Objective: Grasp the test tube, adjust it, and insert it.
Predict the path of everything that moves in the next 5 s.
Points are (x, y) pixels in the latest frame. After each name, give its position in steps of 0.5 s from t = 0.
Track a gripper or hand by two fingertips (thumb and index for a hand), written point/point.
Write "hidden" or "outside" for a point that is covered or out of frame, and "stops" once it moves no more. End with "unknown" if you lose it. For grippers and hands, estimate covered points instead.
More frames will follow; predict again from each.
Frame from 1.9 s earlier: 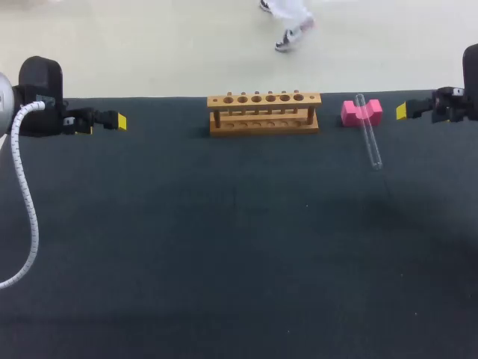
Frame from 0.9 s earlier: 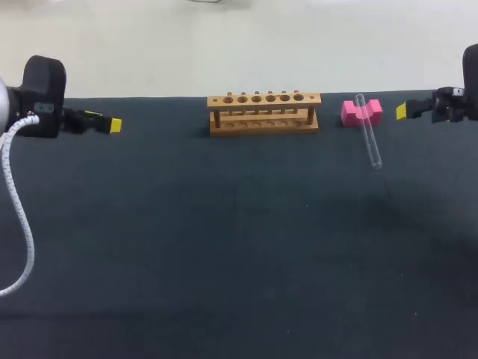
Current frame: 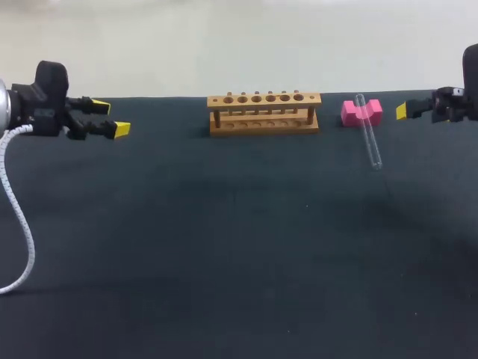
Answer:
robot's left gripper: (108, 110)/(127, 129) (125, 110)/(131, 120) (142, 105)/(152, 129) (156, 102)/(165, 125) stops
robot's right gripper: (400, 117)/(433, 120) (400, 117)/(433, 120) (400, 117)/(433, 120) (400, 117)/(433, 120) (400, 117)/(433, 120) (400, 117)/(434, 119) (382, 114)/(422, 116) (361, 113)/(402, 111) (360, 119)/(400, 118) (359, 123)/(397, 122) (359, 123)/(397, 122)

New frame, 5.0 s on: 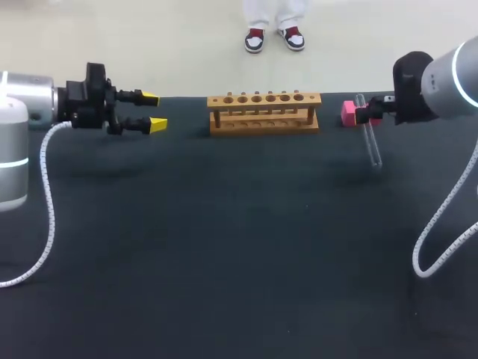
robot's right gripper: (359, 123)/(397, 122) (357, 129)/(397, 127) (360, 126)/(401, 125) (357, 126)/(397, 123) (358, 127)/(398, 126) (359, 127)/(400, 125) (353, 129)/(393, 128) (346, 133)/(385, 133) (350, 134)/(389, 135) (354, 136)/(391, 136) (363, 136)/(381, 136)

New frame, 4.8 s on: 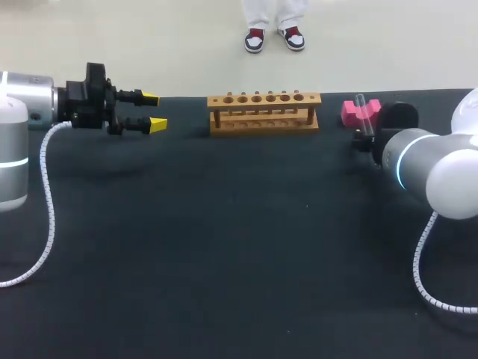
clear glass test tube: (369, 132) (369, 132) (370, 132) (369, 129) (364, 123) (351, 121) (327, 124) (307, 122) (297, 118) (287, 119) (283, 119)
robot's right gripper: (360, 136)/(385, 136) (362, 138)/(380, 138) (367, 139)/(376, 140) (367, 139)/(376, 139) (361, 130)/(370, 130) (344, 123)/(354, 123) (317, 123)/(326, 124) (302, 122)/(311, 123) (287, 121)/(296, 122) (278, 126)/(287, 126) (276, 128)/(285, 128)

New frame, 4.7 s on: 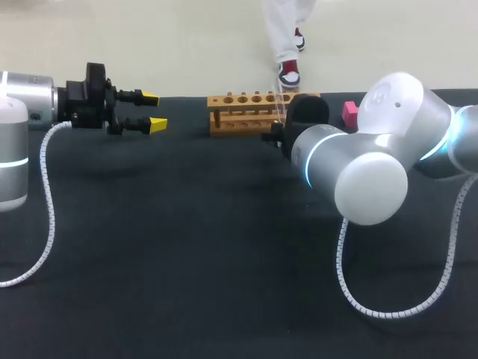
clear glass test tube: (284, 120) (283, 118) (282, 117) (281, 116) (280, 115) (282, 114) (285, 116) (287, 118) (290, 112) (299, 102) (314, 99)
robot's right gripper: (277, 128)/(286, 128) (275, 129)/(284, 129) (274, 130)/(283, 130) (274, 132)/(283, 132) (272, 132)/(280, 132) (273, 128)/(282, 129) (279, 133)/(288, 134) (279, 136)/(287, 137) (282, 127)/(290, 128) (290, 118)/(300, 120) (303, 116)/(313, 117)

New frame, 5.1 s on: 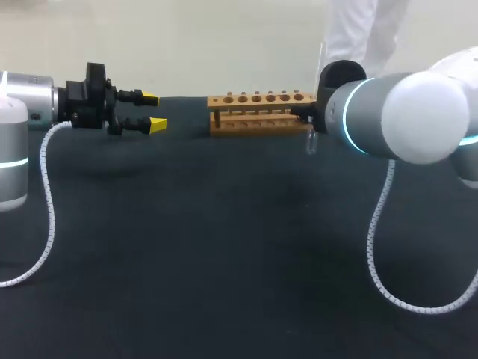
clear glass test tube: (317, 99) (325, 97) (327, 99) (327, 99) (326, 99) (321, 101) (303, 105) (289, 107) (285, 110) (283, 114) (282, 116)
human hand: outside outside (338, 0)/(327, 4) (354, 38)/(332, 49) (346, 27)/(329, 41) (340, 18)/(327, 34) outside outside outside outside outside
robot's right gripper: (306, 115)/(316, 117) (313, 114)/(323, 116) (315, 115)/(325, 117) (315, 115)/(325, 117) (315, 115)/(325, 117) (314, 117)/(324, 118) (295, 121)/(304, 121) (280, 125)/(288, 125) (277, 127)/(286, 127) (276, 131)/(285, 131) (275, 134)/(284, 135)

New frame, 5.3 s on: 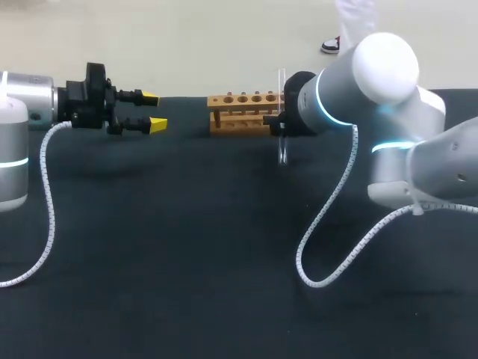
clear glass test tube: (282, 117) (286, 110) (290, 104) (295, 101) (300, 102) (302, 102) (301, 87) (298, 66) (296, 58) stops
robot's right gripper: (275, 135)/(283, 135) (275, 131)/(283, 132) (280, 125)/(289, 126) (286, 119)/(296, 121) (292, 119)/(301, 120) (292, 120)/(302, 121) (293, 103)/(303, 104) (287, 76)/(297, 76) (285, 60)/(295, 61) stops

